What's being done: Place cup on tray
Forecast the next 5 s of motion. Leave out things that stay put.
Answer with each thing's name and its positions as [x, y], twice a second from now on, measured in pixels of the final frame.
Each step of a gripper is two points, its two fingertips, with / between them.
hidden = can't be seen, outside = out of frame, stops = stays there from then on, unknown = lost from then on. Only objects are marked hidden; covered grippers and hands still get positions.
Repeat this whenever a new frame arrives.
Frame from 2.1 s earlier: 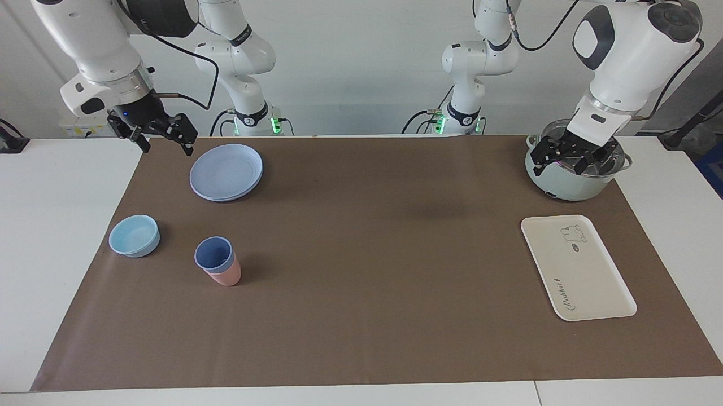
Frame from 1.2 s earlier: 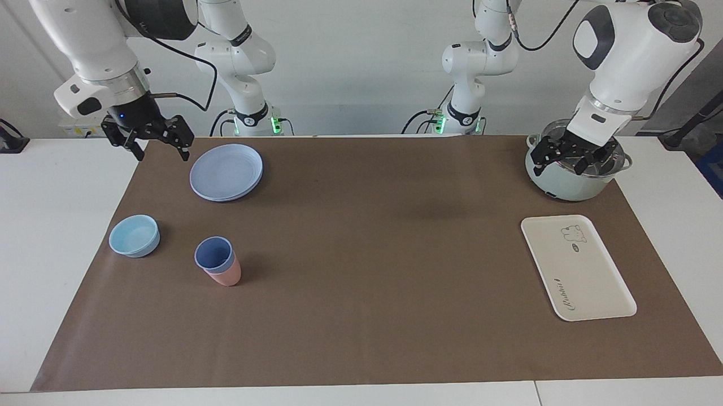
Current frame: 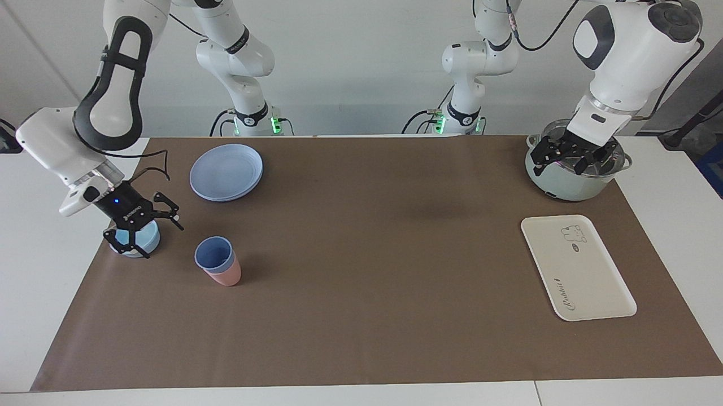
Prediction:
blue cup: [217, 259] [217, 259] [217, 259] [217, 259] [217, 260] [218, 262] [221, 255] [233, 240] [286, 203] [315, 191] [316, 191]
pink cup: [220, 266] [220, 266] [220, 266] [220, 266] [221, 267] [222, 269] [224, 263] [235, 247] [279, 207] [302, 196] [303, 195]
robot's left gripper: [539, 173]/[577, 171] [539, 173]/[577, 171] [539, 173]/[577, 171] [539, 173]/[577, 171] [539, 173]/[577, 171] [538, 173]/[576, 171] [527, 174]/[564, 174] [479, 178]/[509, 182] [396, 196]/[419, 200] [340, 200]/[359, 204] [330, 196]/[338, 197]
robot's right gripper: [150, 257]/[181, 231] [177, 271]/[203, 244] [197, 278]/[222, 251] [208, 279]/[232, 251] [214, 280]/[238, 252] [216, 282]/[238, 259] [215, 280]/[240, 257] [213, 253]/[239, 229] [271, 223]/[296, 201] [296, 208]/[317, 189] [297, 208]/[318, 189]

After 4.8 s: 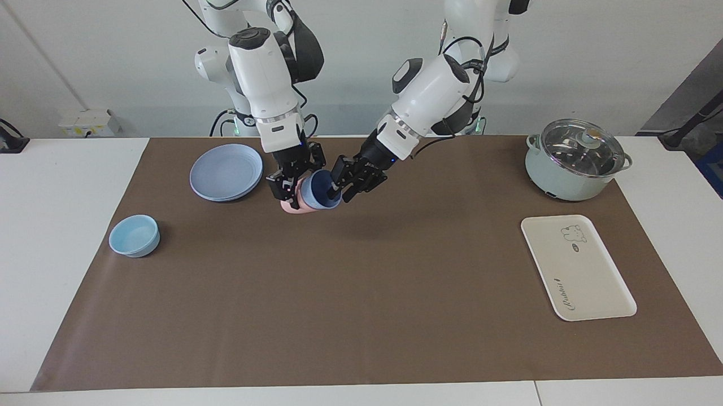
blue cup: [316, 191] [316, 191] [326, 192] [449, 243] [546, 253] [596, 249] [589, 256] stops
pink cup: [303, 195] [303, 195] [302, 195] [296, 203] [263, 226] [223, 253] [218, 264] stops
robot's left gripper: [330, 196]/[346, 199] [335, 197]/[336, 197] [372, 204]/[373, 204] [472, 246]/[473, 246] [580, 254]/[581, 254] [619, 249]/[621, 249] [608, 258]/[610, 258] [615, 256]/[617, 256] [605, 255]/[623, 254] [602, 234]/[626, 240] [604, 190]/[623, 200]
robot's right gripper: [297, 208]/[318, 188] [298, 209]/[319, 189] [299, 209]/[320, 190] [290, 213]/[313, 194] [248, 240]/[277, 218] [211, 273]/[238, 250] [209, 280]/[235, 258] [207, 283]/[231, 261] [212, 281]/[236, 260] [202, 277]/[232, 253] [197, 256]/[229, 232]

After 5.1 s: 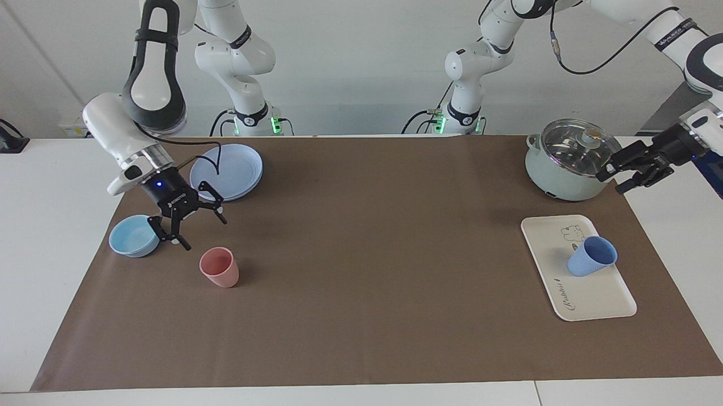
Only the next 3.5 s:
robot's left gripper: [601, 181]/[619, 192] [580, 160]/[604, 169] [561, 160]/[600, 165] [576, 171]/[617, 169] stops
robot's right gripper: [195, 252]/[228, 228] [181, 226]/[220, 208] [157, 172]/[199, 167] [135, 138]/[180, 137] [151, 145]/[194, 146] stops

